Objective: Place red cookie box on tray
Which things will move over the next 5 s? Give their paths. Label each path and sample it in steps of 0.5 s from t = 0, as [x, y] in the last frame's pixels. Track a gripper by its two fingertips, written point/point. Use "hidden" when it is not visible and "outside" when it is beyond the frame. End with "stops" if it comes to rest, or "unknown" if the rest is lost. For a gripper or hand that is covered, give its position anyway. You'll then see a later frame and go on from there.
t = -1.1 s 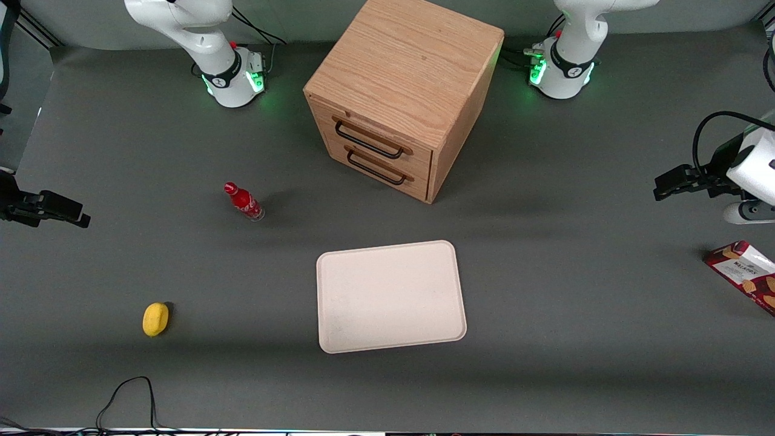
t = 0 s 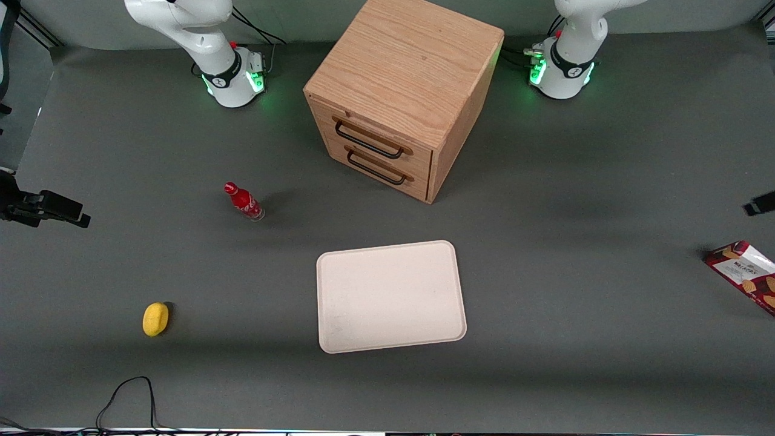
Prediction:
red cookie box: [753, 279] [753, 279] [753, 279] [753, 279] [753, 279] [753, 279] [753, 279] hidden hidden hidden [722, 195]

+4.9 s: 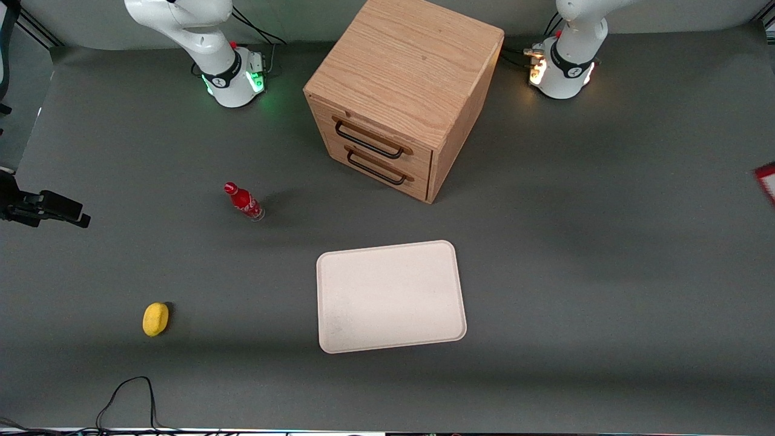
red cookie box: [774, 188] [585, 213] [463, 227] [450, 257] [441, 279] stops
right gripper: outside [581, 209]/[598, 204] [454, 226]/[476, 224] [441, 257]/[461, 254] [433, 280]/[451, 278] [432, 284]/[454, 280] [456, 273]/[478, 268] [529, 241]/[539, 232] [602, 209]/[599, 197] [646, 197]/[645, 184] [661, 194]/[661, 181]

